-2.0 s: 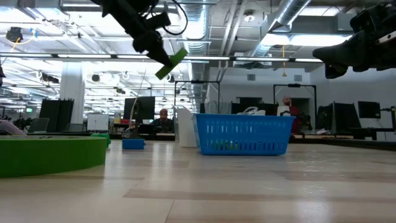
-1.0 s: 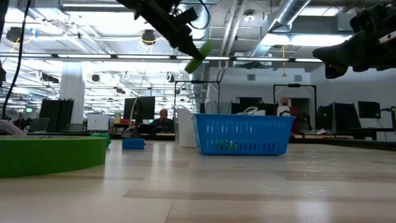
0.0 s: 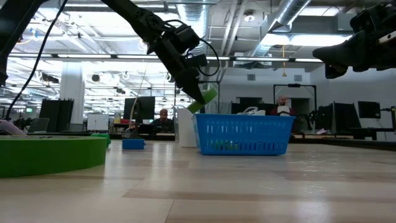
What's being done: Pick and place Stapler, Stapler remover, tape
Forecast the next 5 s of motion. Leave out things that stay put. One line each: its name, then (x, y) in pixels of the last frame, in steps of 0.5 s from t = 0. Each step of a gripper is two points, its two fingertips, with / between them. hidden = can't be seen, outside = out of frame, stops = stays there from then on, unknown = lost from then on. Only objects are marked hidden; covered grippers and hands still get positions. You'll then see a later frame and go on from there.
robot's left gripper: (202, 102)/(203, 102) (198, 103)/(199, 104) (199, 103)/(201, 103) (199, 97)/(201, 97) (181, 86)/(183, 84) (155, 93)/(158, 90) (134, 110)/(138, 108) (125, 117)/(130, 116) (128, 128)/(133, 127) (128, 133)/(131, 132) (128, 133)/(130, 132)

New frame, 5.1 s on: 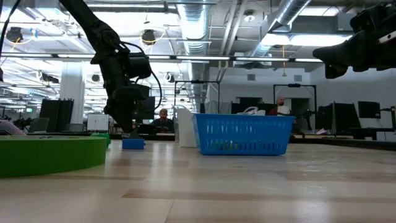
gray staple remover: (131, 137) (132, 136) (135, 129) (144, 108) (171, 86) (188, 90) (196, 95) hidden hidden hidden hidden
robot's left gripper: (128, 133)/(130, 132) (129, 132)/(130, 132) (131, 126)/(131, 126) (139, 100)/(139, 100) (165, 79)/(165, 79) (187, 87)/(187, 87) (191, 89)/(191, 89) (191, 88)/(191, 88) (191, 89)/(191, 88) (190, 90)/(192, 86) (183, 79)/(183, 74)

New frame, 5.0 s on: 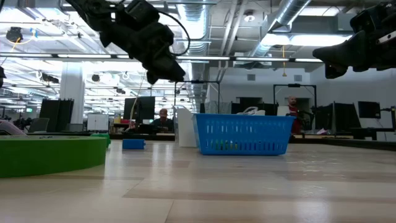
small blue stapler: (134, 144) (134, 144) (134, 144) (134, 144) (134, 144) (134, 144) (134, 144) (134, 144) (135, 140) (139, 131) (159, 100)
robot's left gripper: (183, 79)/(183, 74) (167, 75)/(167, 70) (157, 84)/(156, 78) (138, 106)/(133, 96) (142, 114)/(135, 108) (141, 135)/(133, 131) (139, 142)/(130, 140) (136, 146)/(130, 145) (135, 146)/(131, 145) (138, 137)/(135, 136) (156, 102)/(153, 99)

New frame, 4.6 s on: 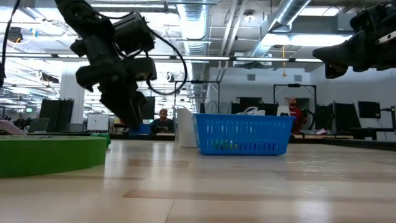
small blue stapler: (140, 129) (163, 93) (175, 72) (182, 59) (196, 39) (210, 68) (219, 97) (218, 136) (218, 144) stops
robot's left gripper: (141, 131)/(137, 129) (162, 95)/(160, 92) (179, 70)/(178, 66) (182, 65)/(180, 60) (196, 36)/(194, 29) (211, 70)/(209, 66) (221, 88)/(220, 84) (221, 92)/(220, 82) (180, 87)/(180, 78) (159, 99)/(160, 91) (127, 109)/(116, 105)

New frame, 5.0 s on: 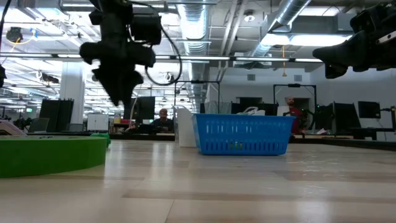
small green stapler: (100, 141) (100, 141) (100, 141) (100, 141) (100, 141) (100, 141) (102, 139) (118, 126) (147, 93) (178, 48) (202, 60)
robot's left gripper: (127, 109)/(116, 105) (103, 125)/(87, 122) (106, 134)/(88, 135) (101, 140)/(87, 141) (100, 140)/(91, 141) (98, 140)/(93, 141) (98, 140)/(93, 141) (118, 127)/(113, 128) (144, 94)/(141, 94) (176, 53)/(173, 50) (201, 63)/(198, 61)

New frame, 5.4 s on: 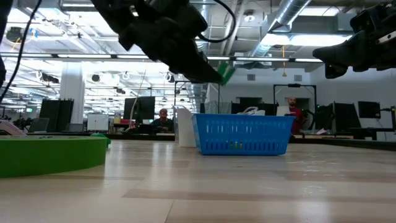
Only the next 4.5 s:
small green stapler: (225, 74) (235, 82) (238, 144) stops
robot's left gripper: (221, 79)/(219, 77) (232, 87)/(230, 86) (232, 89)/(229, 83) (203, 78)/(202, 70) (176, 81)/(177, 74) (143, 96)/(149, 88) (117, 113)/(128, 106) (105, 121)/(116, 114) (119, 104)/(130, 94) (122, 88)/(135, 77)

